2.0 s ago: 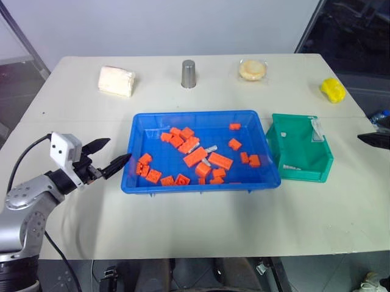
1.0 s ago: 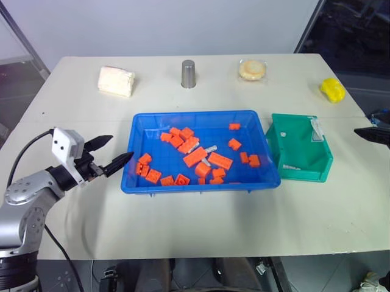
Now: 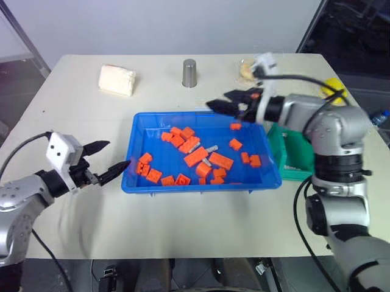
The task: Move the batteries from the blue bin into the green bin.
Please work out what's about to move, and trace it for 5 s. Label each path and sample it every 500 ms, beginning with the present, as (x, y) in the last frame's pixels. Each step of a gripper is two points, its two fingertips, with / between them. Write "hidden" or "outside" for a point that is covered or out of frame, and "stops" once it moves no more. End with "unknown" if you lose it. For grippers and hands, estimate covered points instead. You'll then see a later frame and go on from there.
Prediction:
long orange brick: (188, 145) (188, 145) (188, 145) (186, 147) (185, 155) (184, 156) (182, 155) stops
rounded orange brick: (203, 170) (203, 170) (203, 170) (203, 170) (203, 170) (201, 171) (195, 173) (189, 176) stops
left gripper: (110, 142)/(131, 161) (110, 138)/(131, 157) (111, 138)/(134, 156) (113, 138)/(137, 156) (112, 137)/(137, 154) (112, 136)/(136, 153) (112, 135)/(136, 153) (112, 135)/(136, 152) (113, 135)/(138, 152) (118, 135)/(141, 153) (120, 136)/(143, 154)
right gripper: (206, 103)/(224, 94) (192, 127)/(208, 114) (184, 144)/(199, 128) (179, 150)/(191, 135) (181, 148)/(189, 136) (180, 149)/(189, 135) (176, 151)/(186, 132) (173, 153)/(182, 129) (176, 145)/(185, 120) (183, 155)/(193, 135) (185, 157)/(195, 139)

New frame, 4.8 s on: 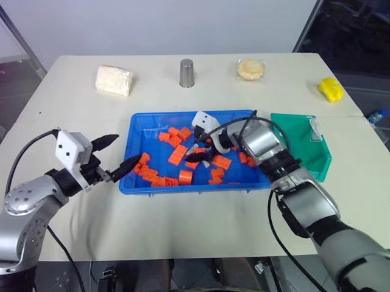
white battery: (192, 150) (195, 149) (195, 148) (194, 148) (228, 80) (283, 119) (309, 139) hidden hidden hidden hidden
left gripper: (119, 135)/(142, 154) (122, 136)/(145, 155) (124, 133)/(147, 153) (126, 130)/(148, 151) (143, 114)/(162, 140) (161, 113)/(175, 139) (165, 113)/(179, 139) (158, 114)/(172, 140) (154, 118)/(169, 145) (153, 120)/(168, 146) (152, 121)/(168, 146)
right gripper: (185, 159)/(194, 141) (186, 153)/(196, 135) (187, 154)/(195, 139) (187, 155)/(194, 143) (217, 88)/(228, 73) (274, 124)/(284, 114) (277, 143)/(289, 135) (222, 145)/(238, 134) (200, 147)/(217, 136) (200, 151)/(214, 141) (201, 155)/(211, 147)

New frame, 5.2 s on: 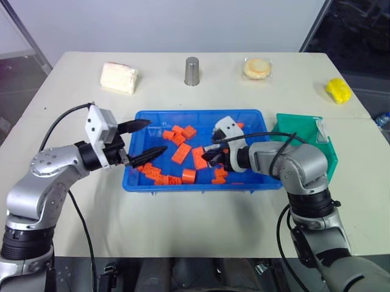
white battery: (208, 161) (208, 161) (208, 161) (208, 161) (208, 160) (210, 159) (246, 143) (303, 132) hidden hidden hidden
long orange brick: (199, 158) (199, 158) (199, 158) (199, 158) (195, 157) (194, 156) (194, 156) stops
left gripper: (152, 122)/(168, 147) (150, 121)/(166, 146) (149, 121)/(166, 145) (148, 122)/(166, 146) (148, 122)/(166, 146) (149, 120)/(167, 144) (160, 116)/(175, 143) (176, 115)/(186, 145) (164, 121)/(177, 150) (153, 127)/(167, 155) (148, 127)/(164, 154)
right gripper: (201, 156)/(210, 150) (202, 163)/(211, 150) (204, 170)/(213, 150) (204, 173)/(210, 152) (203, 168)/(208, 155) (205, 164)/(209, 155) (243, 150)/(245, 141) (302, 142)/(300, 130) (261, 144)/(263, 128) (219, 147)/(226, 126) (207, 146)/(213, 130)

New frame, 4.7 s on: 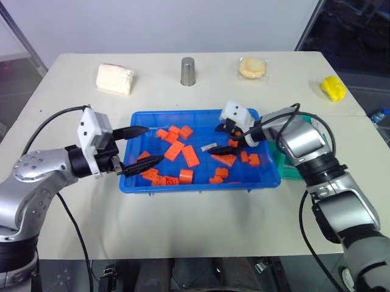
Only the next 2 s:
white battery: (209, 147) (209, 140) (238, 126) (294, 115) (285, 151)
left gripper: (149, 128)/(164, 156) (148, 126)/(164, 153) (155, 120)/(170, 146) (172, 114)/(183, 139) (172, 111)/(184, 137)
right gripper: (207, 151)/(214, 129) (206, 143)/(212, 130) (235, 129)/(241, 122) (292, 114)/(302, 105) (288, 120)/(310, 102)

